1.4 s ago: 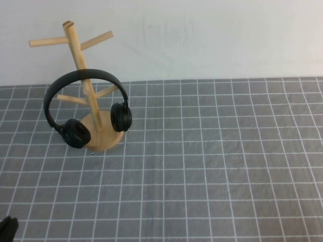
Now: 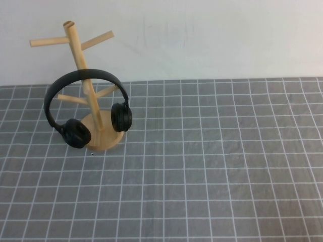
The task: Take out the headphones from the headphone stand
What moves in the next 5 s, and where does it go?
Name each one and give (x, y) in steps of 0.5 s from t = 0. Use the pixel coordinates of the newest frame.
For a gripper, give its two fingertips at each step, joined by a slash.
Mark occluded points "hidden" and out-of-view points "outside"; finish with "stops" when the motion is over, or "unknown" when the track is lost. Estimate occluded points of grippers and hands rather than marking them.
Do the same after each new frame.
robot's left gripper: outside outside outside (13, 85)/(46, 106) (34, 87)/(61, 106) (38, 97)/(60, 112) (45, 106)/(51, 110) (44, 103)/(44, 103) (32, 77)/(32, 77) (27, 76)/(57, 91) (31, 92)/(60, 110)

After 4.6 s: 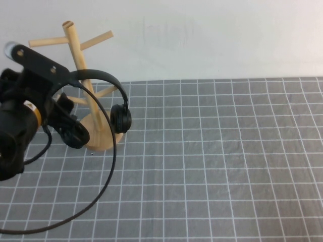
black headphones: (88, 108) (88, 109) (88, 109) (93, 112) (102, 89) (138, 179) (128, 208) stops
robot's left gripper: (28, 80)/(59, 97) (32, 88)/(61, 106) (47, 81)/(63, 92) (51, 81)/(54, 83) (50, 55)/(54, 58) (89, 140)/(92, 142) (97, 174)/(100, 177) (92, 145)/(98, 151) (24, 143)/(25, 143) outside outside

